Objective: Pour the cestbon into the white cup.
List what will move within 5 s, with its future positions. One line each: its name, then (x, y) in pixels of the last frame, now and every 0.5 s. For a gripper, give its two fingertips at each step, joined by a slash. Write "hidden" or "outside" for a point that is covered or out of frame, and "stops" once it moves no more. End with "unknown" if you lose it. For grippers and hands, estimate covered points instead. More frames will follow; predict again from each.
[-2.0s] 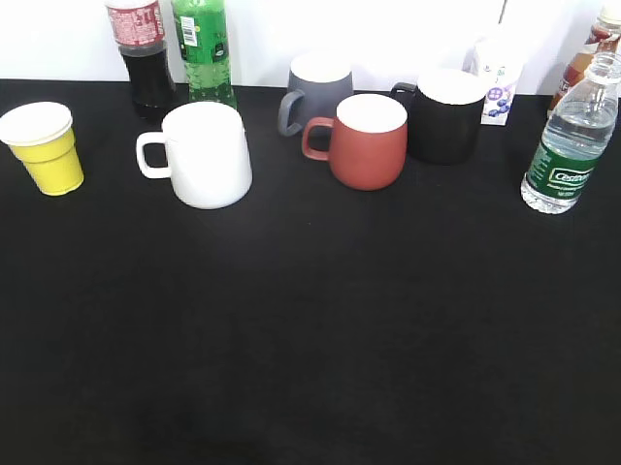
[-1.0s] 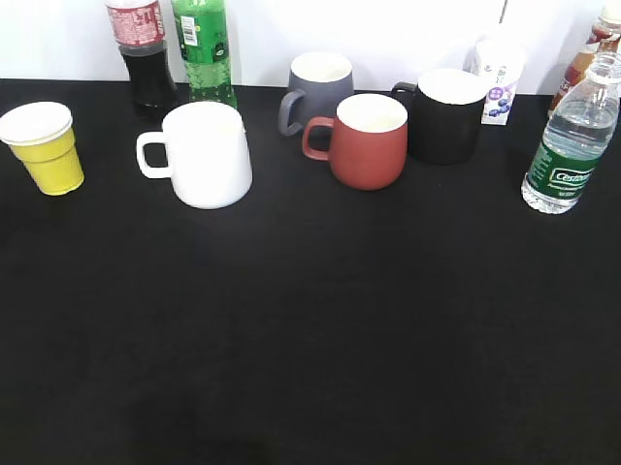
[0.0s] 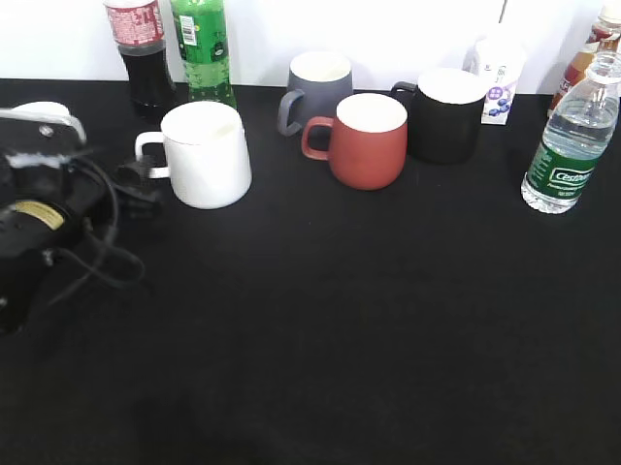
white mug: (204, 155) (202, 154) (202, 154) (203, 151) (225, 123) (251, 137) (258, 149) (258, 149) (258, 152) (277, 174) (350, 226)
Cestbon water bottle: (571, 137) (571, 137) (571, 137) (571, 137) (571, 137) (571, 137) (571, 137) (571, 137) (571, 136) (566, 118) (548, 61)
robot's left gripper: (100, 159)/(142, 163) (102, 150)/(144, 155) (121, 142)/(159, 148) (162, 127)/(166, 128) (186, 92)/(190, 94) (223, 90)/(227, 93) (223, 93)/(227, 96) (223, 94)/(227, 96) (223, 95)/(227, 98) (224, 104)/(228, 106) (341, 156)/(344, 160)
robot's right gripper: outside outside outside outside outside outside outside (570, 165)/outside (532, 153)/(585, 149) (535, 145)/(574, 143) (493, 62)/(532, 23)

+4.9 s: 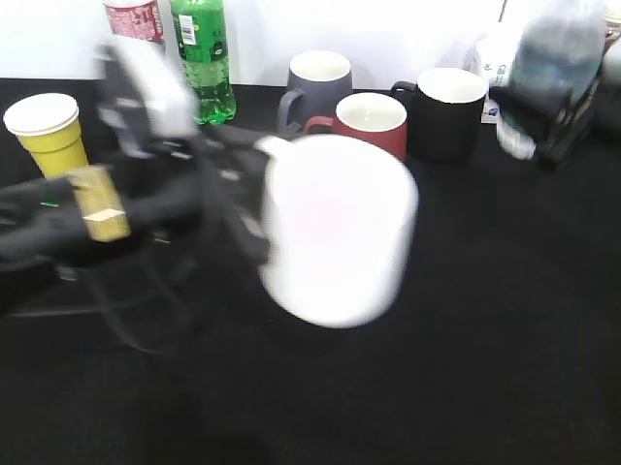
white mug: (337, 229) (422, 211) (426, 198) (431, 226) (431, 232) (428, 238) (426, 240) (388, 162) (217, 80) (194, 145) (221, 156)
Cestbon water bottle: (550, 68) (537, 23) (533, 34) (532, 37) (530, 43) (529, 42) (532, 38) (526, 37) (532, 43) (536, 48) (548, 51)
robot's left gripper: (307, 149)/(311, 153) (389, 132)/(393, 136) (388, 122)/(392, 126) (399, 139)/(403, 143) (403, 145)/(406, 149) (403, 147)/(406, 151) (399, 154)/(403, 158) (348, 93)/(352, 95) (176, 44)/(180, 46) (155, 152)/(159, 153) (170, 132)/(184, 134)
robot's right gripper: (499, 88)/(536, 58) (484, 33)/outside (489, 36)/outside (489, 36)/outside (490, 35)/outside (498, 24)/outside (502, 17)/outside outside (493, 4)/outside (495, 10)/outside (498, 20)/(541, 5)

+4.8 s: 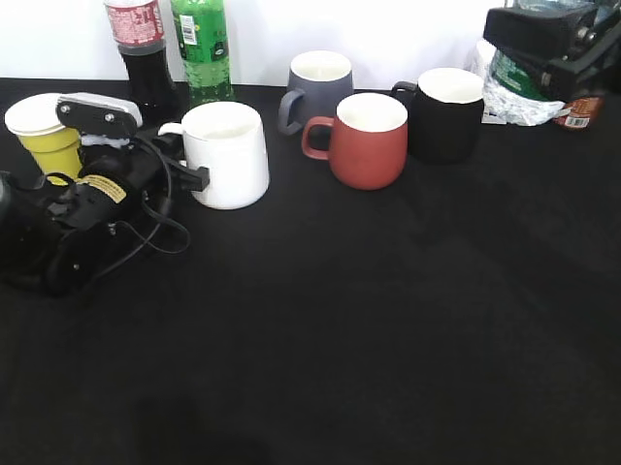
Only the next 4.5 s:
Cestbon water bottle: (540, 50) (567, 53) (569, 123) (569, 132) stops
robot's left gripper: (177, 132)/(181, 133) (124, 167)/(146, 171) (110, 95)/(135, 104) (112, 101)/(136, 110) (107, 171)/(130, 178) outside outside stops
robot's right gripper: (498, 20)/(541, 5) (522, 10)/(567, 1) (533, 131)/(576, 132) (535, 143)/(589, 148) (554, 166)/(612, 173) outside outside stops

